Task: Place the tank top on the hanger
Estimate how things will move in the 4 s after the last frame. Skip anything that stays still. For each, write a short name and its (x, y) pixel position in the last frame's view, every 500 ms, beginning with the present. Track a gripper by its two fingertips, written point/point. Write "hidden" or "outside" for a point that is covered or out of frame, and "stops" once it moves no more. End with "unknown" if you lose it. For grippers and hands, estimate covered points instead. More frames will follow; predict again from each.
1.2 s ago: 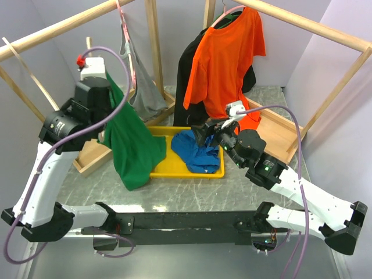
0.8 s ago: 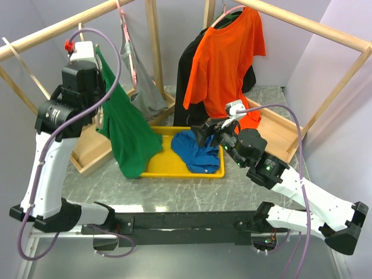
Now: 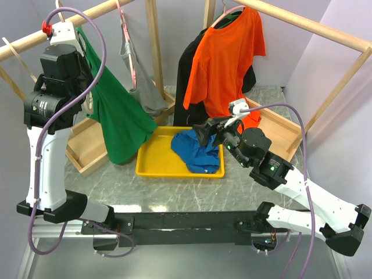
green tank top: (116, 108) (115, 106) (108, 106) (109, 108) (113, 109) (114, 110) (114, 109) (111, 104) (108, 99)
light wooden hanger: (80, 64) (77, 63) (76, 63) (85, 67) (93, 66) (96, 64) stops
robot's left gripper: (81, 71)/(84, 70) (79, 70)/(81, 70) (72, 70)/(74, 70) (92, 75)/(94, 74) (92, 73)/(94, 72) (97, 69)/(99, 69) (96, 69)/(105, 65) (79, 66)/(107, 57) (155, 90)/(181, 92)
robot's right gripper: (193, 125)/(212, 118) (193, 125)/(212, 118) (193, 125)/(212, 118) (192, 126)/(210, 119) (192, 128)/(211, 121) (192, 128)/(210, 121) (192, 129)/(210, 122) (194, 132)/(212, 125) (208, 141)/(227, 138)

